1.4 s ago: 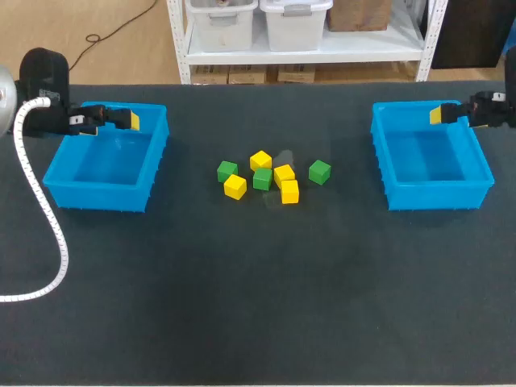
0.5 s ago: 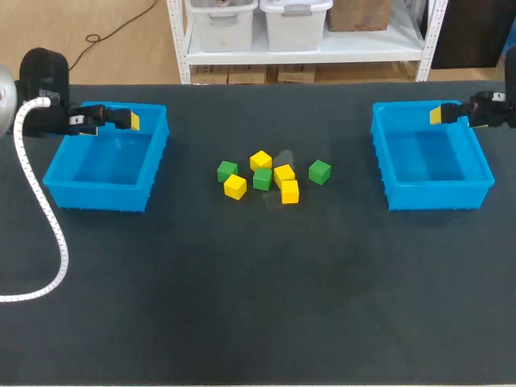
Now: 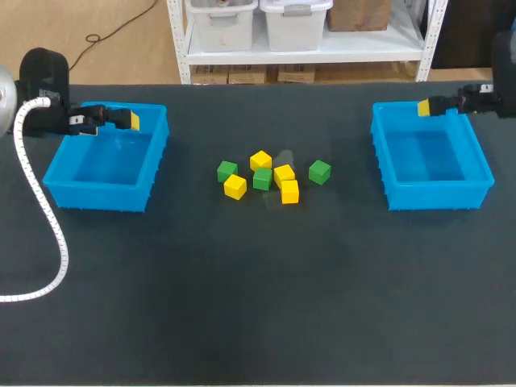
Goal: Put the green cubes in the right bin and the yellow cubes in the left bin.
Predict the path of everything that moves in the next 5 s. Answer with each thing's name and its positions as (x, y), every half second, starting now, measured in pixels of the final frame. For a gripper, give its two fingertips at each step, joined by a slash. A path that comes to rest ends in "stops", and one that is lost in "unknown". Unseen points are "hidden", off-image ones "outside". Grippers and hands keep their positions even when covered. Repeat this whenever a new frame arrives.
green cube: (319, 172) (319, 172) (319, 172) (319, 172) (319, 172) (320, 173) (320, 173) (320, 173) (321, 172) (340, 165) (381, 150)
robot's right gripper: (423, 111)/(459, 109) (388, 114)/(423, 97) (361, 128)/(396, 107) (336, 155)/(368, 128) (321, 175)/(351, 150) (310, 178)/(339, 153) (307, 178)/(334, 156) (306, 179)/(332, 153) (310, 179)/(330, 161) (319, 164)/(329, 155) (384, 89)/(398, 83)

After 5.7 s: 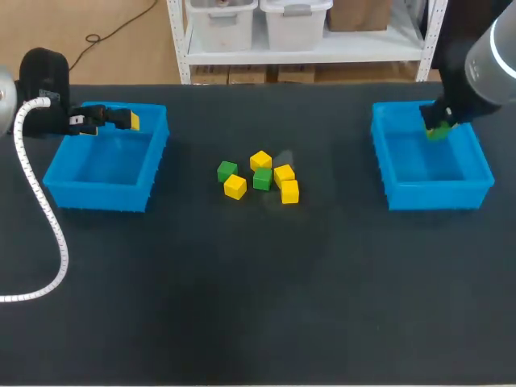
green cube: (438, 129) (432, 151) (426, 172) hidden hidden hidden hidden hidden hidden hidden hidden
robot's right gripper: (432, 127)/(448, 124) (376, 122)/(417, 106) (299, 170)/(329, 134) (277, 211)/(291, 169) (262, 204)/(277, 164) (254, 201)/(270, 165) (256, 201)/(271, 167) (253, 200)/(269, 166) (253, 198)/(269, 164) (256, 194)/(273, 159) (251, 201)/(268, 165)

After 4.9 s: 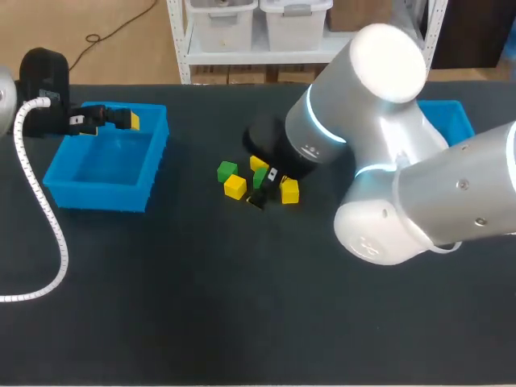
green cube: (263, 179) (263, 179) (262, 178) (260, 164) (342, 121) (387, 116) (408, 137) hidden hidden hidden (417, 145)
robot's right gripper: (253, 200)/(270, 164) (251, 200)/(268, 166) (253, 192)/(265, 170) (257, 169)/(264, 157) (336, 109)/(348, 101) (405, 116)/(419, 111) (385, 116)/(412, 104) (285, 135)/(316, 105) (237, 172)/(259, 136) (221, 178)/(243, 145) (215, 180)/(237, 149)

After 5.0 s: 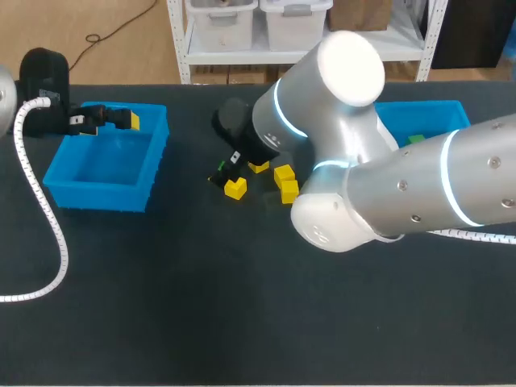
green cube: (227, 172) (227, 172) (229, 164) (304, 110) (385, 100) (413, 128) (403, 155) stops
robot's left gripper: (96, 131)/(135, 126) (96, 131)/(135, 126) (96, 131)/(135, 126) (96, 131)/(135, 126) (96, 131)/(135, 126) (96, 131)/(135, 126) (96, 131)/(135, 126) (96, 131)/(135, 126) (95, 122)/(134, 121) (161, 106)/(199, 110) (194, 140)/(234, 146)
robot's right gripper: (215, 180)/(237, 149) (219, 178)/(238, 152) (225, 162)/(233, 152) (276, 99)/(287, 92) (403, 88)/(416, 85) (430, 110)/(444, 107) (416, 128)/(453, 116) (412, 129)/(456, 116) stops

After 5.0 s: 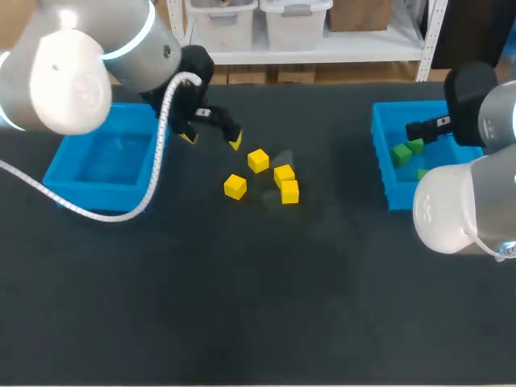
yellow cube: (235, 187) (235, 187) (236, 187) (236, 188) (219, 152) (151, 142) (115, 176) stops
robot's left gripper: (194, 140)/(234, 146) (211, 160)/(248, 169) (221, 178)/(257, 193) (225, 187)/(249, 201) (222, 163)/(235, 170) (127, 127)/(143, 131) (106, 135)/(149, 141) (191, 121)/(234, 139) (229, 121)/(257, 146) (247, 131)/(273, 157) (241, 144)/(267, 168)

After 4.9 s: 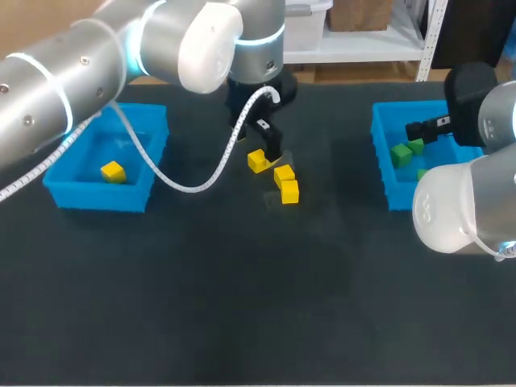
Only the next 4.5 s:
yellow cube: (258, 160) (258, 160) (258, 160) (224, 119) (143, 117) (144, 141) (144, 160) stops
robot's left gripper: (241, 141)/(268, 165) (243, 151)/(270, 175) (253, 154)/(265, 165) (216, 111)/(228, 118) (134, 113)/(150, 116) (112, 129)/(138, 133) (198, 115)/(238, 133) (252, 121)/(284, 144) (272, 138)/(304, 162) (276, 157)/(308, 181)

